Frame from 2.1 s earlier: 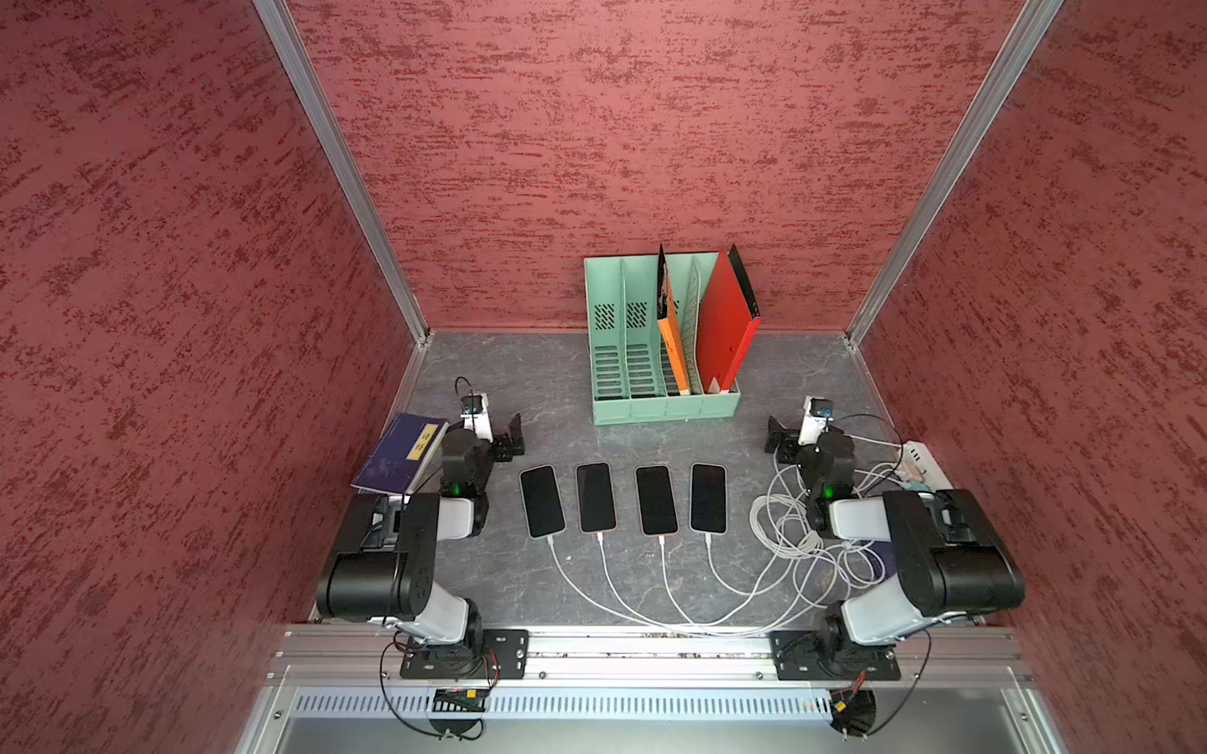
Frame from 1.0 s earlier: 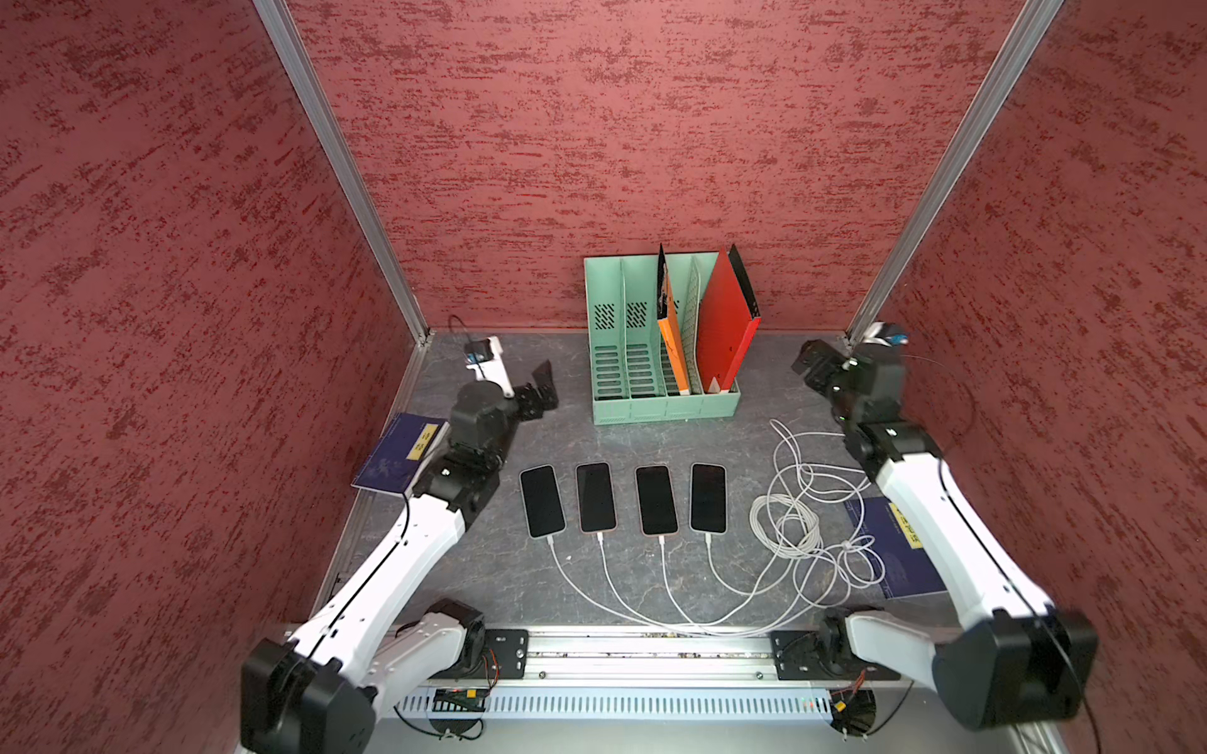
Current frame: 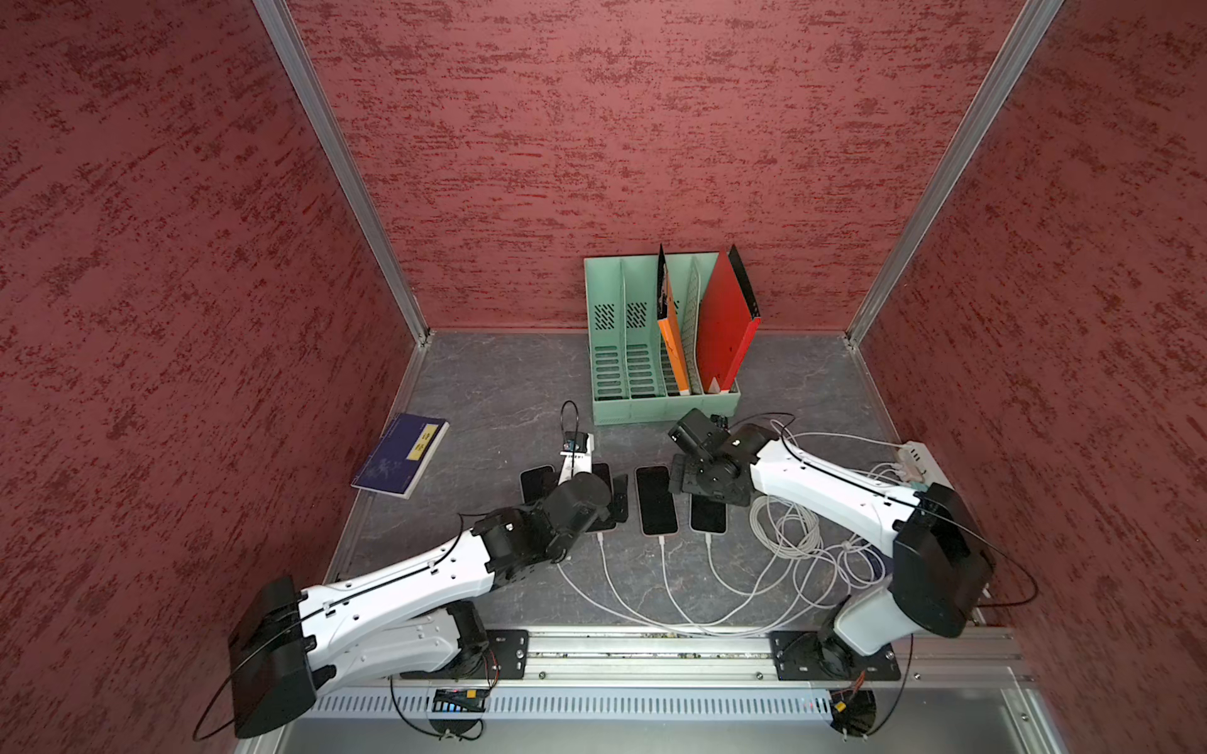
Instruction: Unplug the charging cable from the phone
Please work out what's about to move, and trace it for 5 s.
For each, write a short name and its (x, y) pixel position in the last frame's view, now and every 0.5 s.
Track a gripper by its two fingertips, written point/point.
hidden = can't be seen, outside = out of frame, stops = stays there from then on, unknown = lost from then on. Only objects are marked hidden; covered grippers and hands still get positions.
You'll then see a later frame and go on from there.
black phone with pale edge: (707, 498) (707, 498) (707, 498) (707, 498) (708, 498) (710, 495) (713, 489) (717, 479) stops
robot's left gripper: (577, 473)/(626, 479) (585, 483)/(633, 487) (593, 481)/(642, 485) (600, 484)/(648, 489) (607, 489)/(654, 495) (623, 490)/(668, 495) (654, 496)/(690, 503) (687, 519)/(708, 527) (695, 529)/(715, 537) (709, 534)/(715, 537) (711, 534)/(713, 535)
robot's right gripper: (679, 481)/(727, 490) (690, 491)/(736, 501) (686, 500)/(731, 509) (687, 506)/(731, 514) (690, 507)/(729, 514) (692, 506)/(727, 513) (694, 491)/(729, 499) (699, 485)/(733, 494) stops

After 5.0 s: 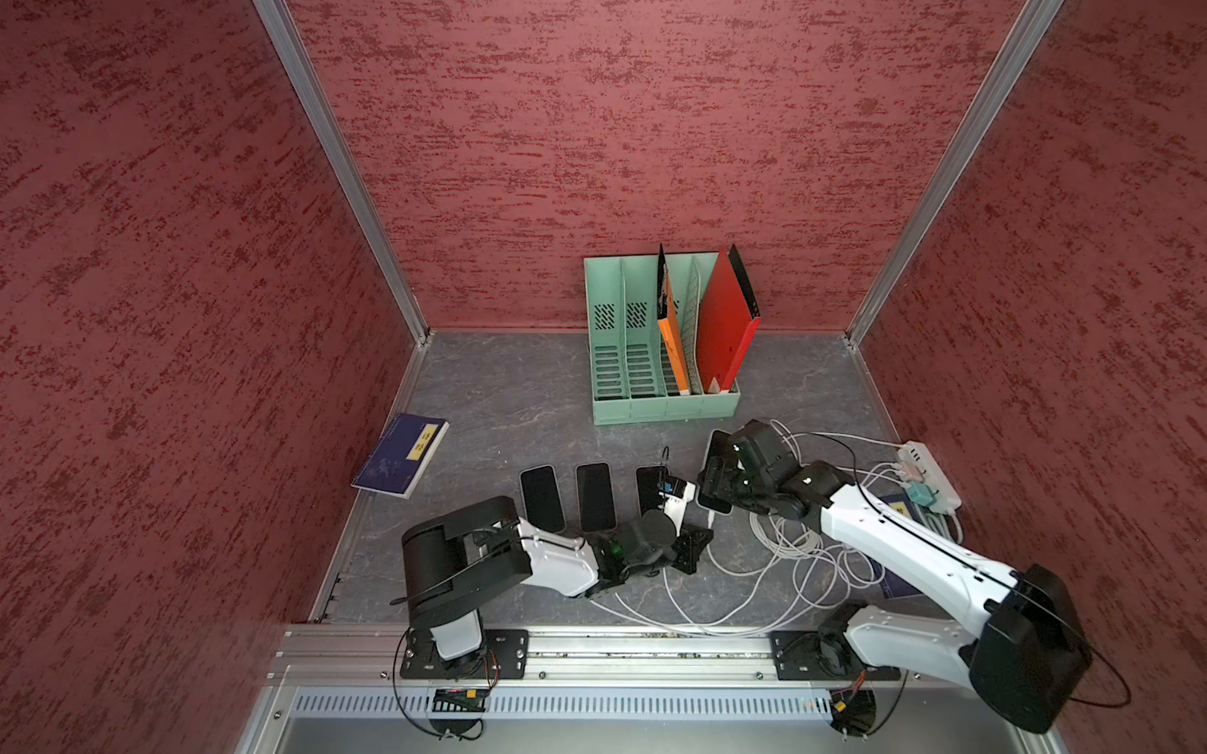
black phone with pale edge: (720, 471) (722, 464) (729, 457) (731, 479) (723, 498) (718, 503) stops
robot's left gripper: (711, 534)/(713, 535) (713, 531)/(715, 532) (703, 532)/(725, 543) (656, 490)/(694, 505) (598, 469)/(637, 471) (595, 477)/(640, 479) (588, 484)/(634, 486) (586, 486)/(632, 488) (581, 488)/(628, 487) (577, 499)/(622, 496) (566, 507)/(610, 501)
robot's right gripper: (700, 478)/(733, 490) (703, 470)/(736, 481) (712, 462)/(746, 473) (714, 498)/(751, 502) (704, 511)/(740, 512) (698, 515)/(736, 516) (695, 511)/(741, 512) (673, 488)/(723, 484) (680, 488)/(731, 490) (638, 497)/(685, 495) (635, 504)/(682, 503)

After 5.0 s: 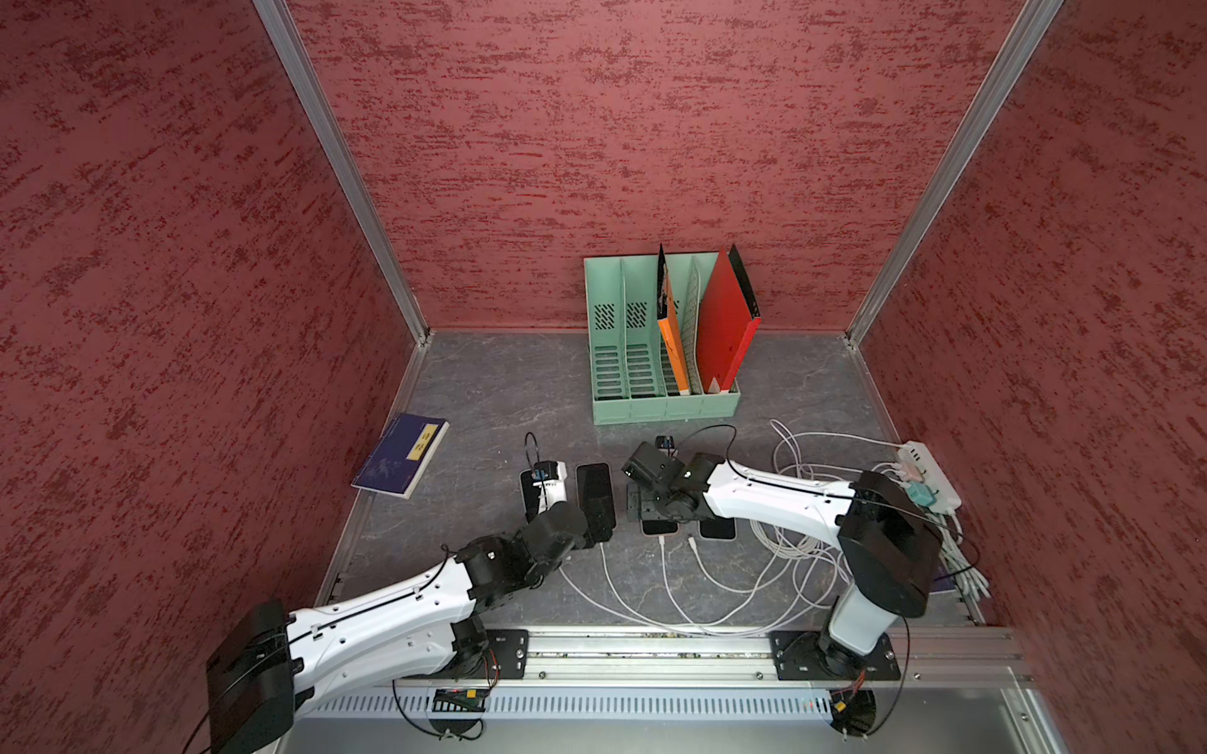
robot's left gripper: (566, 507)/(610, 501) (572, 510)/(616, 505) (577, 510)/(621, 506) (581, 511)/(624, 508) (583, 512)/(626, 509) (584, 512)/(627, 509) (584, 512)/(627, 509) (599, 514)/(642, 514) (612, 521)/(653, 524) (633, 533)/(659, 536) (634, 533)/(659, 537)

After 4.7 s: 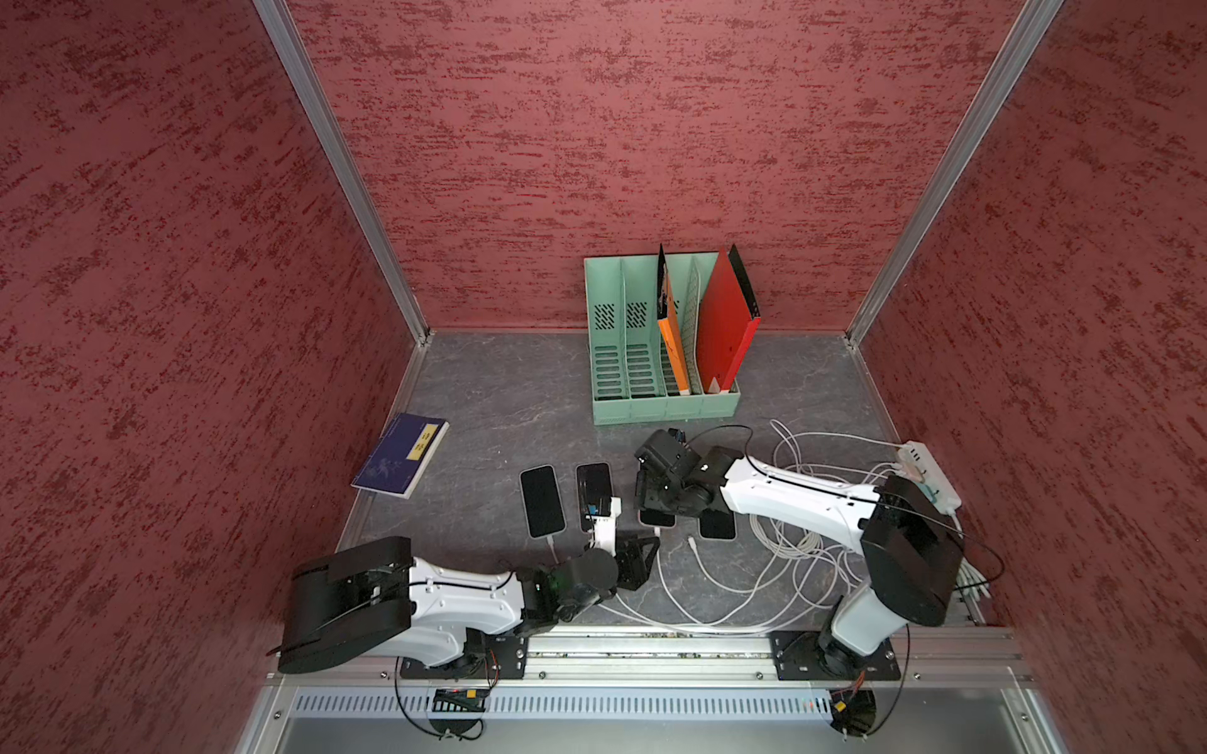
robot's left gripper: (638, 539)/(659, 542) (632, 534)/(657, 537) (642, 552)/(658, 555) (649, 552)/(659, 554) (647, 551)/(664, 554) (651, 552)/(664, 554) (656, 550)/(678, 558) (654, 546)/(680, 558) (645, 557)/(663, 563) (659, 558)/(661, 559) (660, 562)/(663, 563)

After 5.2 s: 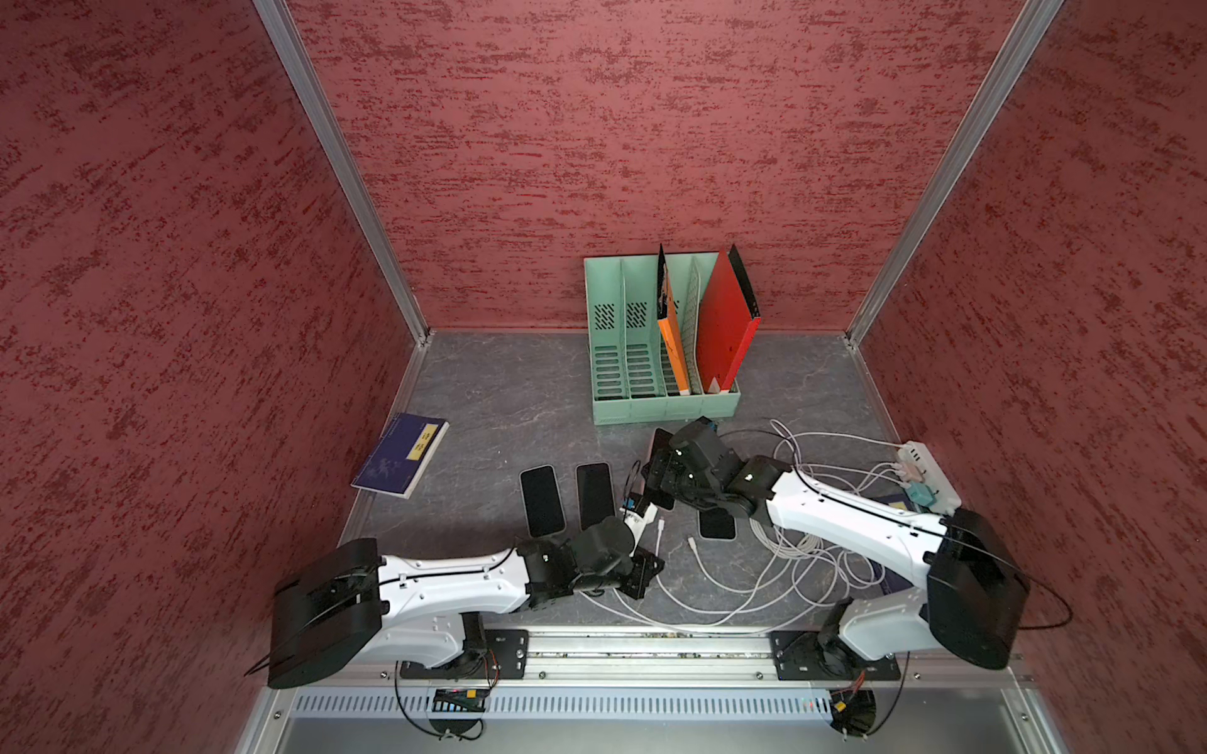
black phone with pink edge: (664, 467) (670, 477) (673, 487) (664, 497) stops
robot's left gripper: (661, 565)/(664, 566) (644, 551)/(672, 566) (585, 477)/(624, 482) (578, 481)/(621, 483) (570, 484)/(614, 482) (562, 490)/(608, 484) (574, 490)/(621, 486) (566, 489)/(612, 481) (574, 495)/(620, 487) (572, 504)/(617, 498) (575, 506)/(618, 501)
robot's right gripper: (644, 469)/(676, 484) (654, 477)/(689, 489) (658, 497)/(694, 500) (644, 510)/(679, 508) (636, 513)/(681, 511) (639, 491)/(686, 493) (669, 493)/(716, 499) (694, 485)/(740, 497) (684, 497)/(727, 504) stops

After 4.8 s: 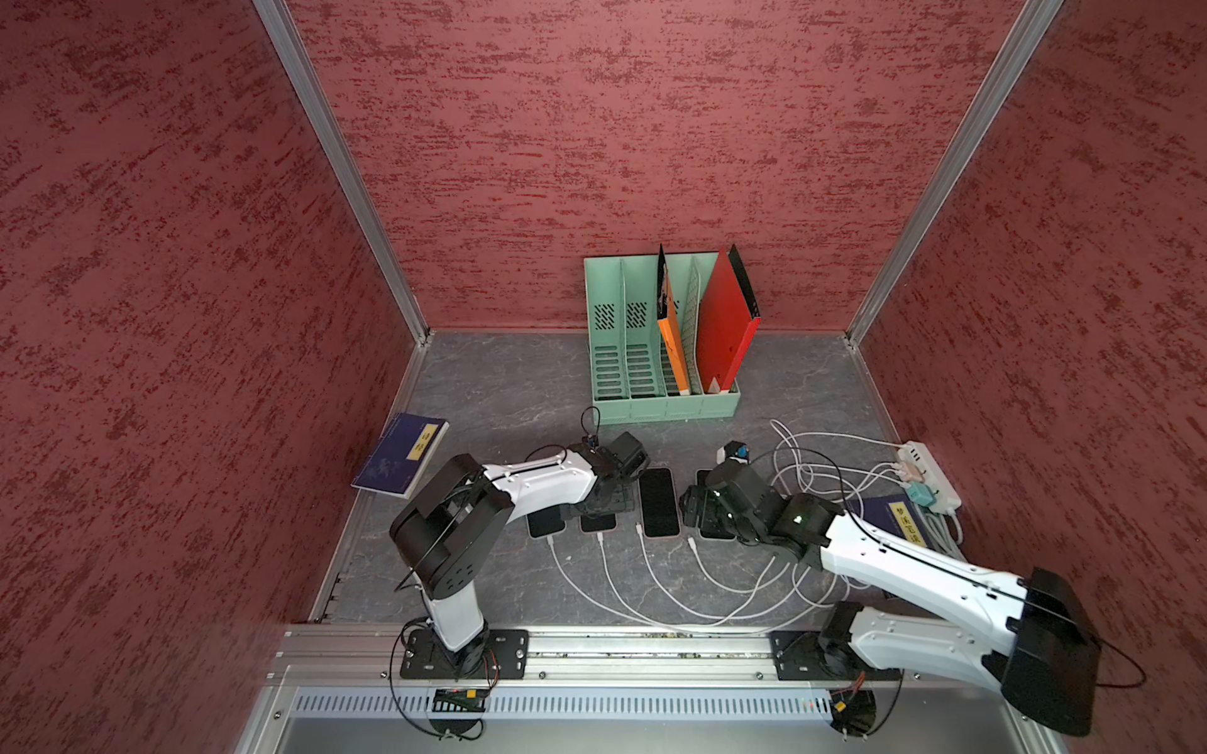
robot's right gripper: (680, 501)/(722, 507) (677, 500)/(718, 506) (669, 501)/(709, 509) (633, 536)/(673, 529) (602, 543)/(634, 532) (604, 552)/(628, 544) (605, 549)/(624, 543) (610, 552)/(626, 548) (612, 553)/(622, 550) stops

